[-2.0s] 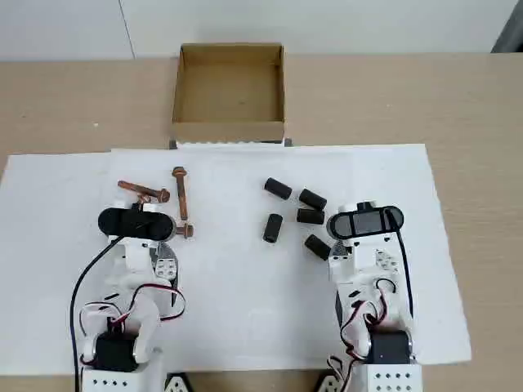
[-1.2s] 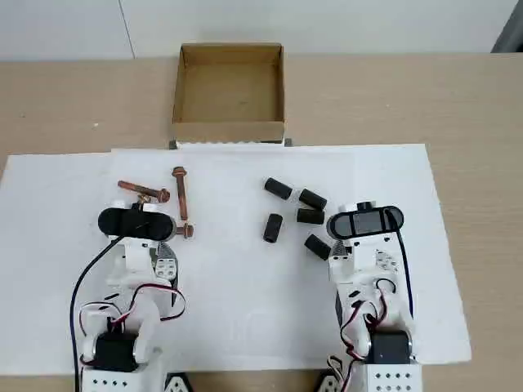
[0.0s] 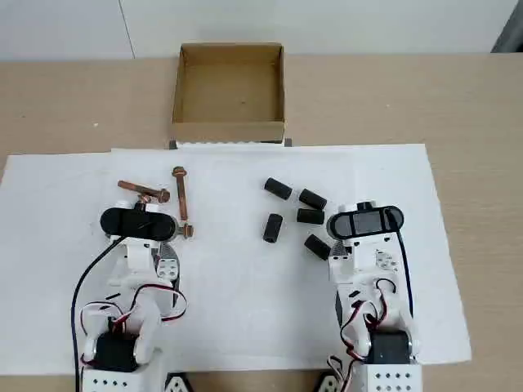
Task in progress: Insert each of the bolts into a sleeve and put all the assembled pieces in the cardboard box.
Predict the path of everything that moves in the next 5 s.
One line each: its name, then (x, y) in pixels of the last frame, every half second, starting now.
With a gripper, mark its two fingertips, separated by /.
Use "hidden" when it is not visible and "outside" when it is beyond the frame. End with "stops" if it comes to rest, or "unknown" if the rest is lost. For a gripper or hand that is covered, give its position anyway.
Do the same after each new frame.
left gripper: (156, 238)/(163, 239) (162, 239)/(168, 240) (162, 228)/(170, 229) (163, 217)/(171, 219) (163, 210)/(173, 212) (162, 207)/(176, 210) (160, 205)/(178, 208) (163, 210)/(187, 214) (140, 212)/(166, 213) (134, 214)/(161, 216) (134, 214)/(161, 216)
right gripper: (340, 240)/(346, 238) (340, 240)/(346, 238) (340, 240)/(346, 238) (340, 240)/(346, 238) (339, 239)/(346, 238) (336, 237)/(344, 235) (334, 235)/(342, 233) (340, 220)/(356, 217) (324, 226)/(345, 215) (303, 243)/(324, 226) (305, 247)/(324, 231)

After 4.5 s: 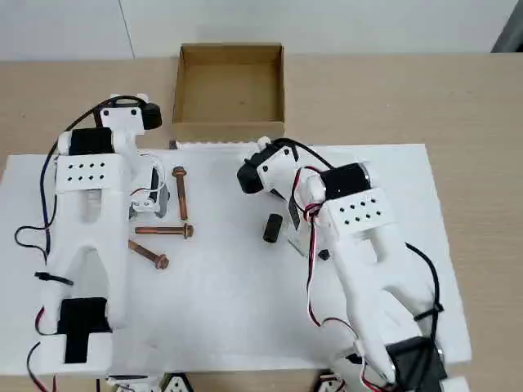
left gripper: (134, 214)/(161, 216) (134, 214)/(161, 216) (134, 214)/(161, 216) (134, 214)/(161, 216) (134, 214)/(161, 216) (133, 208)/(160, 210) (134, 193)/(160, 194) (146, 187)/(171, 189) (155, 183)/(179, 186) (175, 184)/(197, 188) (175, 184)/(193, 187)
right gripper: (303, 243)/(324, 226) (305, 247)/(324, 231) (308, 250)/(324, 236) (311, 251)/(322, 238) (315, 241)/(327, 230) (331, 234)/(345, 226) (354, 239)/(369, 234) (358, 247)/(373, 243) stops

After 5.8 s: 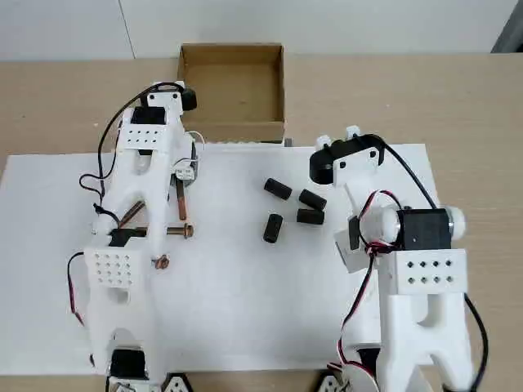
black sleeve: hidden hidden hidden (373, 240) (373, 243) hidden hidden (255, 249) (241, 259) stops
copper flange bolt: (180, 193) (180, 184) (181, 167) (186, 133) (187, 168) (182, 199) (179, 224) (188, 224) (198, 219) (216, 225) (222, 229)
left gripper: (175, 182)/(186, 184) (176, 172)/(186, 173) (178, 153)/(188, 155) (182, 118)/(193, 120) (182, 157)/(196, 159) (175, 189)/(188, 188) (169, 215)/(182, 210) (168, 211)/(182, 204) (178, 206)/(193, 198) (199, 211)/(212, 204) (207, 216)/(220, 208)
right gripper: (358, 247)/(373, 243) (359, 246)/(376, 242) (361, 244)/(379, 240) (362, 242)/(383, 239) (361, 243)/(383, 244) (332, 240)/(351, 237) (297, 241)/(314, 233) (248, 256)/(263, 244) (234, 265)/(250, 253) stops

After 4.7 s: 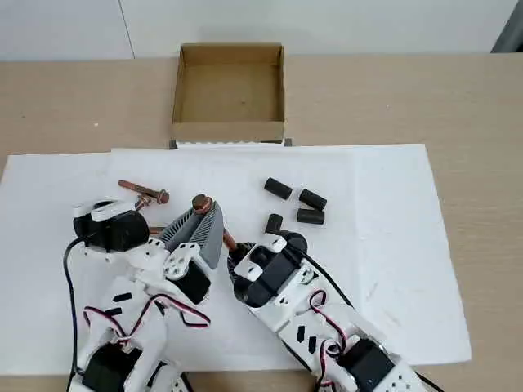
black sleeve: (241, 256) (242, 256) (241, 259) (241, 258) (252, 248) (269, 234) (280, 207) (269, 128) (261, 80) hidden hidden
copper flange bolt: (217, 225) (226, 231) (234, 247) (240, 254) (253, 246) (269, 232) (280, 204) (268, 124) (261, 76) hidden hidden
left gripper: (201, 211)/(214, 203) (212, 219)/(225, 212) (222, 240)/(236, 237) (221, 245)/(243, 258) (205, 237)/(226, 256) (183, 229)/(197, 238) (166, 224)/(174, 225) (169, 230)/(176, 231) stops
right gripper: (233, 262)/(249, 249) (234, 262)/(250, 249) (233, 265)/(249, 252) (234, 263)/(250, 250) (245, 253)/(261, 241) (261, 238)/(278, 229) (272, 211)/(289, 204) (261, 132)/(276, 126) (257, 95)/(270, 90) (258, 111)/(274, 104) (255, 113)/(278, 104)

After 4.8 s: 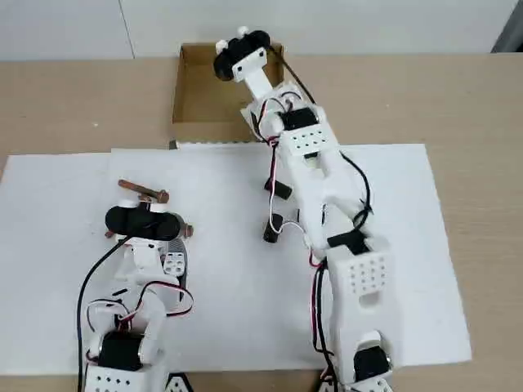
black sleeve: (273, 228) (273, 228) (273, 228) (273, 228) (273, 228) (272, 228) hidden hidden hidden (341, 242) (360, 256)
left gripper: (171, 234)/(177, 234) (171, 234)/(177, 234) (171, 234)/(177, 234) (171, 234)/(177, 234) (171, 234)/(177, 234) (171, 234)/(177, 234) (169, 231)/(176, 232) (166, 227)/(174, 228) (163, 223)/(171, 225) (149, 203)/(159, 205) (129, 209)/(145, 216)
right gripper: (256, 110)/(278, 100) (254, 116)/(277, 109) (257, 157)/(281, 156) (258, 196)/(283, 197) (257, 217)/(282, 220) (261, 224)/(280, 228) (273, 225)/(289, 228) (289, 222)/(306, 226) (306, 219)/(323, 223) (331, 244)/(349, 249) (349, 256)/(368, 263)

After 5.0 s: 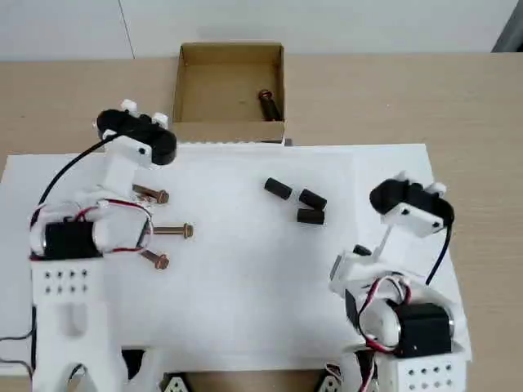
black sleeve: (360, 256) (360, 257) (360, 261) (359, 260) (359, 257) (361, 251) (362, 245) (357, 242) (351, 239) hidden (266, 240)
copper flange bolt: (129, 216) (129, 216) (129, 216) hidden (118, 203) hidden (155, 194) (162, 200) (177, 211) (198, 229) (210, 219)
left gripper: (129, 209)/(145, 216) (110, 209)/(126, 220) (121, 202)/(136, 214) (120, 198)/(133, 209) (122, 194)/(132, 202) (136, 181)/(145, 188) (153, 180)/(163, 187) (163, 191)/(175, 196) (175, 205)/(186, 206) (194, 225)/(208, 221) (195, 209)/(208, 201)
right gripper: (349, 256)/(368, 263) (350, 258)/(369, 265) (349, 261)/(369, 268) (348, 261)/(368, 267) (349, 258)/(368, 265) (349, 253)/(371, 259) (349, 249)/(372, 254) (345, 242)/(367, 246) (334, 234)/(354, 235) (300, 235)/(319, 229) (259, 247)/(275, 234)

